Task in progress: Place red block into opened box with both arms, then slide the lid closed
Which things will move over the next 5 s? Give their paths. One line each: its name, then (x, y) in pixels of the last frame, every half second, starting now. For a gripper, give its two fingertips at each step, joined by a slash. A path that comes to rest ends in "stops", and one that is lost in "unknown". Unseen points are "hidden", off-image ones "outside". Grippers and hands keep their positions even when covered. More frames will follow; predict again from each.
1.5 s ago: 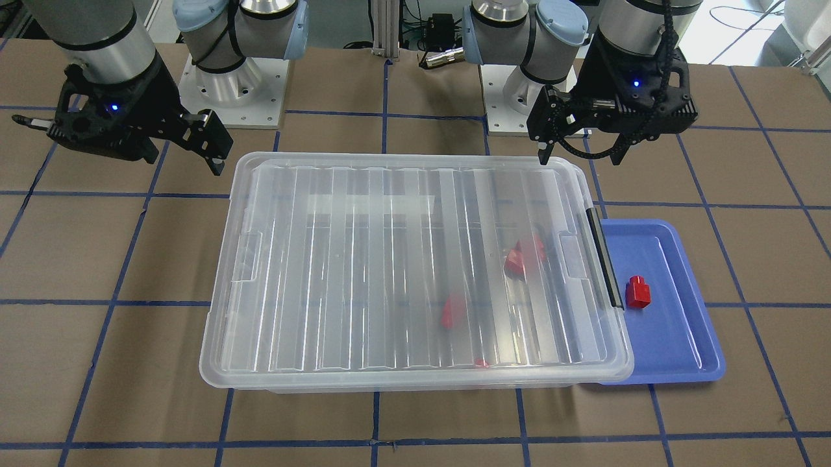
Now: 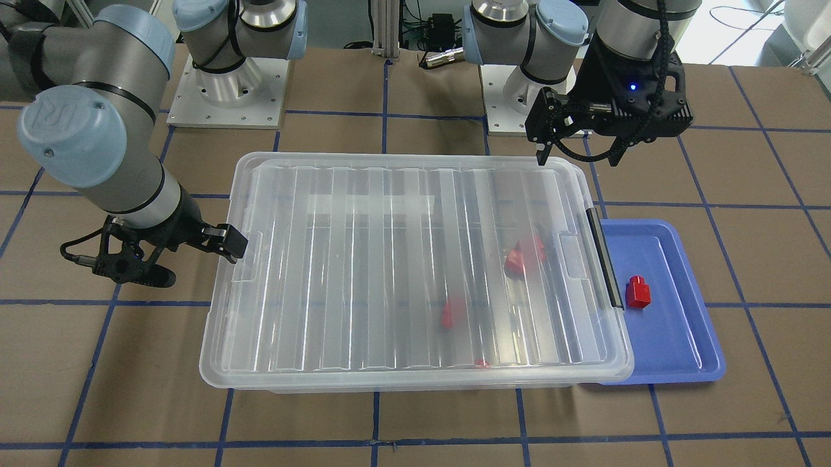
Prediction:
clear plastic lid: (414, 266) (393, 266) (372, 266) (348, 265) (329, 264) (321, 264) (302, 262) (276, 261) (272, 260) stops
red block: (638, 292) (638, 292) (638, 292) (638, 292) (638, 292) (638, 292) (638, 292) (638, 292) (641, 294) (643, 295) (652, 281)
robot's left gripper: (608, 162)/(543, 161) (606, 164)/(541, 163) (609, 161)/(543, 160) (614, 166)/(548, 165) (670, 185)/(611, 191) (711, 241)/(661, 236) (709, 278)/(663, 271) (678, 291)/(636, 281) (662, 296)/(621, 286) (647, 297)/(626, 291) (676, 296)/(659, 291)
robot's right gripper: (233, 253)/(178, 242) (229, 256)/(175, 245) (206, 257)/(149, 246) (168, 258)/(110, 246) (145, 255)/(84, 246) (136, 253)/(74, 246) (111, 251)/(47, 246) (92, 248)/(28, 244) (85, 247)/(20, 245) (82, 245)/(16, 243) (78, 245)/(12, 242)

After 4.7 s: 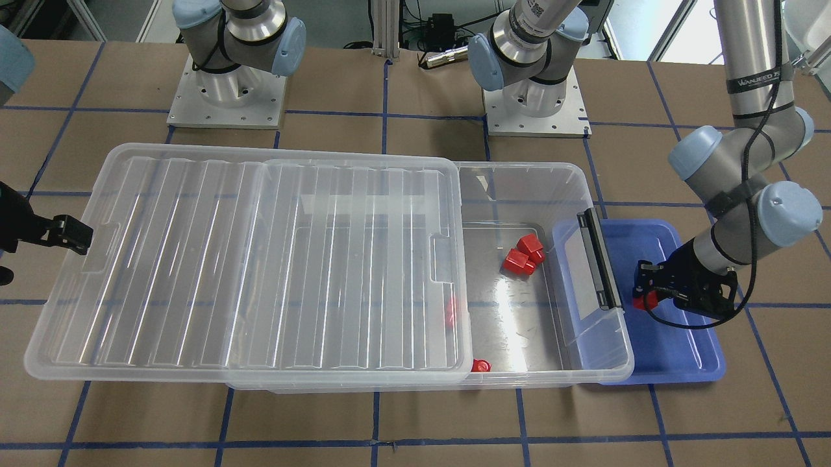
red block: (644, 296) (656, 273) (658, 252) (544, 255) (532, 267) (523, 278) (516, 288) (512, 296) stops
robot's left gripper: (649, 298)/(633, 294) (689, 285)/(670, 279) (646, 245)/(624, 241) (554, 253)/(534, 252) (536, 276)/(517, 276) (525, 284)/(508, 285) (523, 292)/(506, 292) (538, 294)/(496, 292) (551, 277)/(501, 275) (583, 221)/(524, 218) (597, 180)/(532, 176)
robot's right gripper: (81, 245)/(16, 242) (72, 244)/(5, 241) (48, 226)/outside (46, 221)/outside (44, 222)/outside (44, 222)/outside (45, 222)/outside (45, 221)/outside (48, 222)/outside (54, 231)/outside (49, 238)/outside

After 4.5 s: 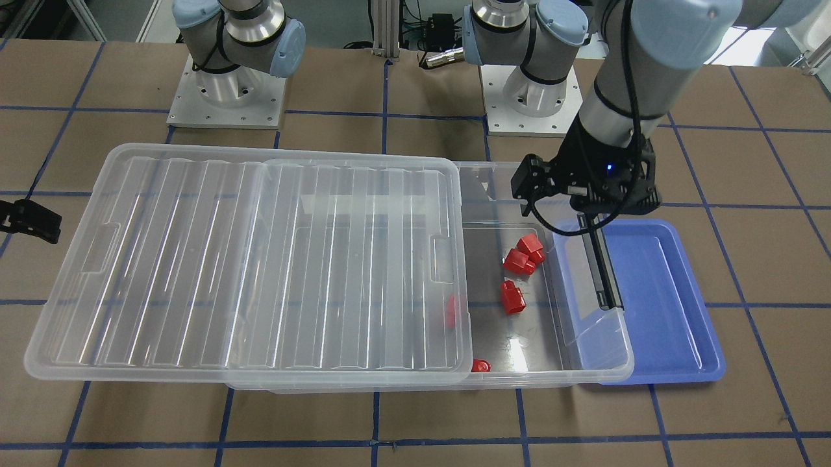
clear plastic lid: (266, 259) (266, 259) (266, 259) (269, 259) (284, 260) (314, 262) (355, 264) (377, 265) (390, 265) (403, 265) (404, 265)
robot's left gripper: (585, 216)/(525, 214) (597, 178)/(532, 174) (616, 164)/(547, 157) (619, 155)/(549, 149) (623, 144)/(554, 142) stops
robot's right gripper: (53, 232)/outside (49, 238)/outside (60, 237)/outside (68, 236)/(8, 228) (84, 238)/(25, 231) (117, 242)/(57, 236) (158, 245)/(99, 239) (195, 246)/(137, 239) (209, 245)/(151, 239) (208, 245)/(149, 239) (190, 235)/(127, 227)

